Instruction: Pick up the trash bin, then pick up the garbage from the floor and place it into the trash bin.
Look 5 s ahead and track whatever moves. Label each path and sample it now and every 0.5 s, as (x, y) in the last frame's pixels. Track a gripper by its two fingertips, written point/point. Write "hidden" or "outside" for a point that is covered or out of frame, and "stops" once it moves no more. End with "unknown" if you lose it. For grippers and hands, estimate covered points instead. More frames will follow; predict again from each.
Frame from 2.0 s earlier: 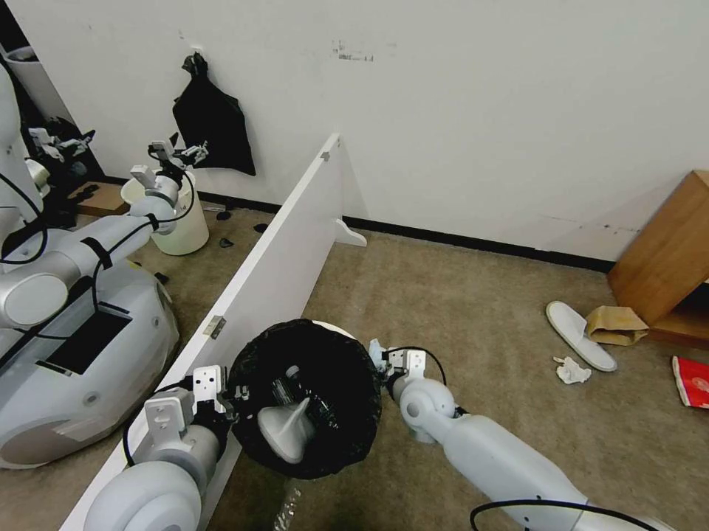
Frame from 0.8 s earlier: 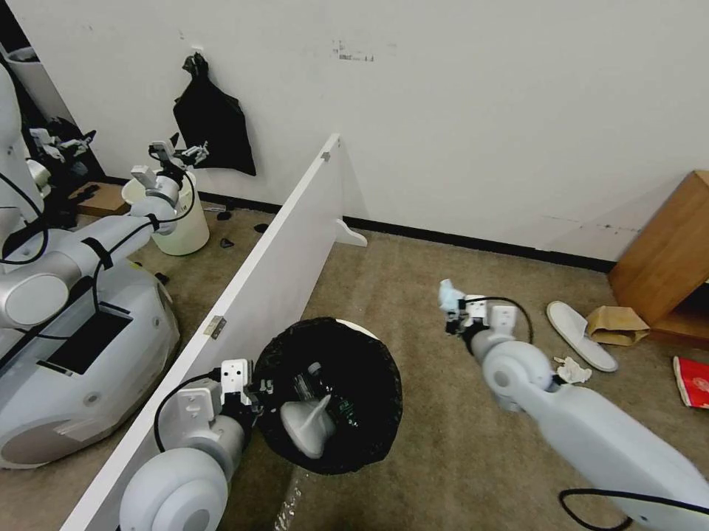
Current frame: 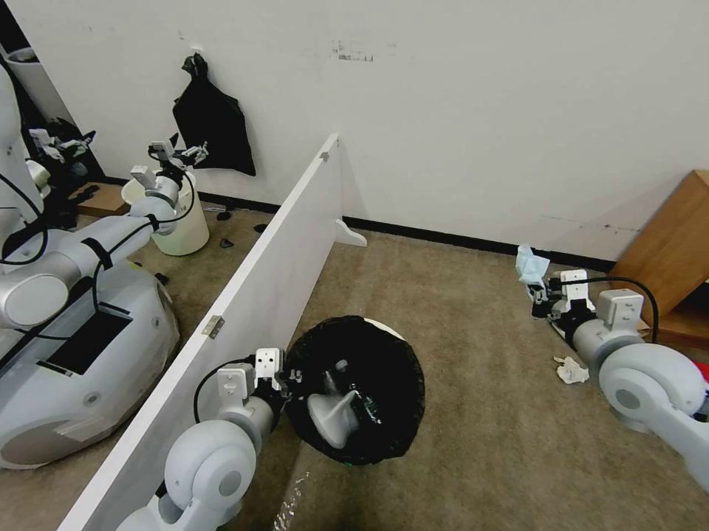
trash bin with black liner: (354, 389) (377, 384) (404, 377) (418, 372) (422, 369) (422, 369) (419, 372) (416, 375) (408, 382) (401, 391) (399, 398)
light blue face mask: (532, 269) (493, 253) (464, 278) (448, 299) (442, 318) (433, 334) (421, 348) (410, 363) (400, 373) (393, 379) (388, 382)
robot's left gripper: (299, 365)/(300, 365) (324, 356)/(325, 356) (354, 349)/(355, 349) (368, 344)/(369, 344) (370, 341)/(371, 341) (370, 346)/(371, 346) (369, 347)/(371, 347) (367, 349)/(368, 349) (347, 361)/(349, 361) (350, 364)/(351, 364) (346, 371)/(347, 371)
robot's right gripper: (531, 282)/(530, 282) (492, 266)/(492, 266) (460, 288)/(459, 288) (446, 317)/(446, 317) (443, 335)/(442, 335) (450, 335)/(436, 346) (463, 330)/(429, 357) (461, 332)/(425, 363) (458, 316)/(421, 351) (494, 285)/(447, 312) (561, 299)/(503, 318)

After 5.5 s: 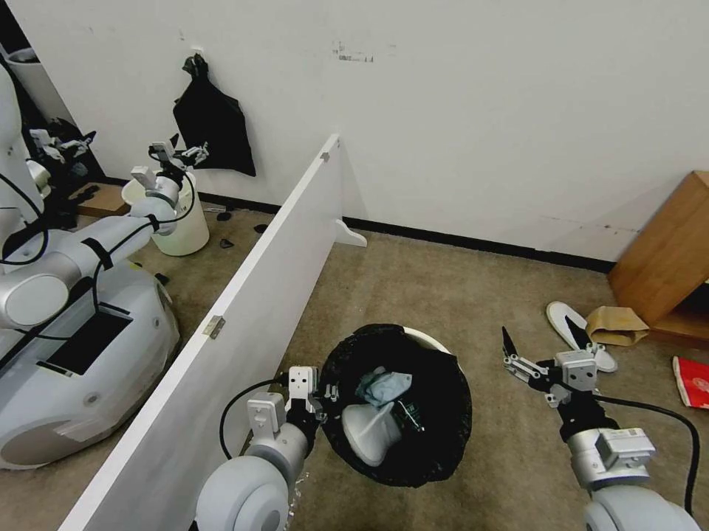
robot's right gripper: (567, 322)/(505, 331) (584, 321)/(516, 331) (590, 319)/(520, 328) (587, 320)/(518, 329) (584, 321)/(516, 330) (578, 323)/(513, 331) (573, 323)/(509, 331) stops

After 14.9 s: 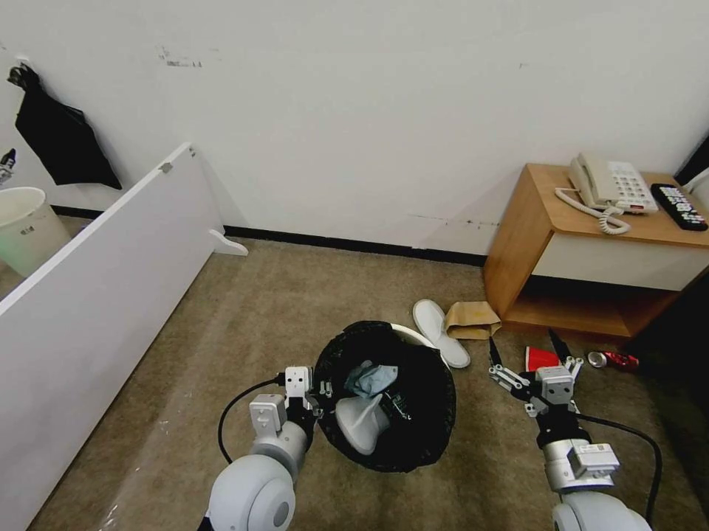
trash bin with black liner: (384, 396) (384, 396) (384, 396) (384, 395) (384, 395) (384, 394) (383, 394) (384, 392) (384, 392) (383, 392) (374, 382)

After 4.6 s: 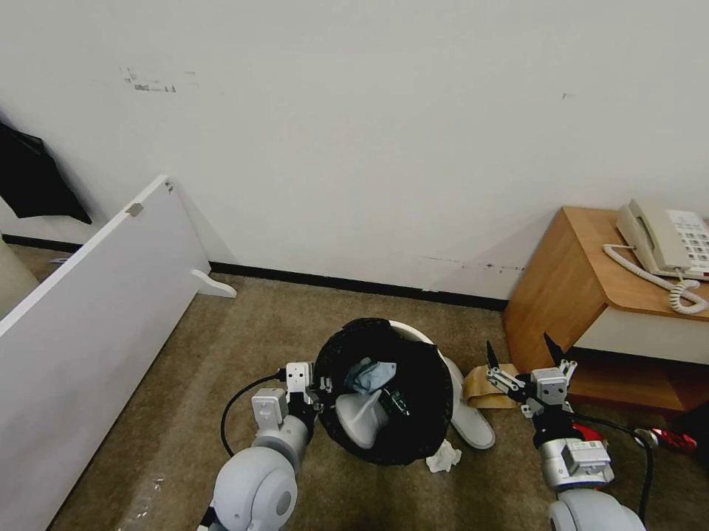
trash bin with black liner: (383, 392) (372, 379) (335, 346) (330, 352) (325, 357) (320, 363) (320, 369) (313, 370) (313, 372) stops
light blue face mask: (370, 376) (361, 366) (325, 337) (320, 344) (316, 350) (311, 356) (312, 362) (305, 361) (305, 364) stops
robot's left gripper: (328, 368)/(329, 368) (318, 356)/(319, 356) (285, 330)/(287, 330) (268, 334)/(269, 333) (269, 339)/(270, 339) (270, 348)/(271, 348) (271, 353)/(272, 353) (263, 355)/(264, 355) (264, 357)/(265, 357) (261, 359)/(262, 359) (258, 361)/(259, 361)
robot's right gripper: (546, 339)/(489, 345) (545, 339)/(489, 344) (546, 346)/(493, 351) (531, 348)/(484, 357) (519, 369)/(473, 368) (517, 402)/(471, 398) (515, 416)/(470, 411) (480, 414)/(438, 410) (479, 441)/(437, 440) (466, 439)/(425, 438) (455, 450)/(415, 448)

